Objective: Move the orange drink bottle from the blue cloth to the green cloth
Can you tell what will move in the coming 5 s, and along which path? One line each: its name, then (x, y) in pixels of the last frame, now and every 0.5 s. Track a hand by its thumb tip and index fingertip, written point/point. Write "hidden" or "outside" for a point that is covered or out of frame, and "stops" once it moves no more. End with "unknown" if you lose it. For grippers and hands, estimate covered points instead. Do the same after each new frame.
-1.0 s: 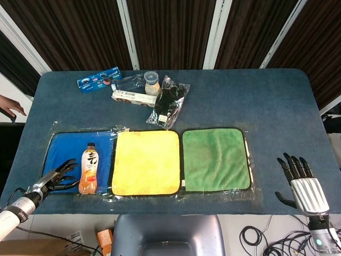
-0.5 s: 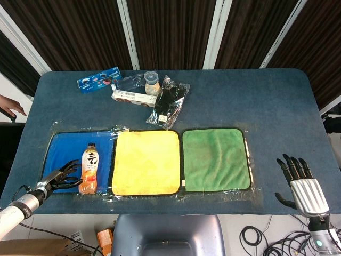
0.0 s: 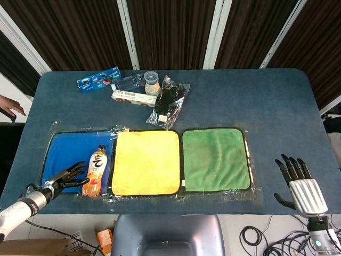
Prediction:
orange drink bottle: (95, 172) (100, 173) (101, 173) (108, 173) (117, 170) (125, 167) (133, 165) (143, 164) (154, 165) (162, 166) (165, 166)
left robot hand: (90, 180)/(84, 172) (89, 182)/(83, 173) (88, 193)/(82, 184) (100, 192)/(96, 183) (109, 189)/(106, 180) (115, 184)/(113, 177) (124, 180)/(123, 175) (133, 178)/(133, 172) (145, 179)/(144, 173) (152, 182)/(152, 175) (155, 184)/(155, 176)

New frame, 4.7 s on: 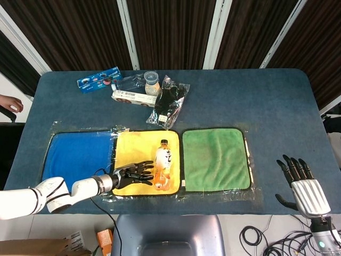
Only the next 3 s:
orange drink bottle: (163, 166) (166, 166) (173, 167) (185, 168) (194, 168) (205, 169) (210, 170)
left robot hand: (152, 185)/(153, 177) (157, 184)/(157, 175) (165, 185)/(165, 175) (176, 185)/(176, 175) (185, 187)/(187, 177) (197, 187)/(199, 177) (202, 182)/(203, 174)

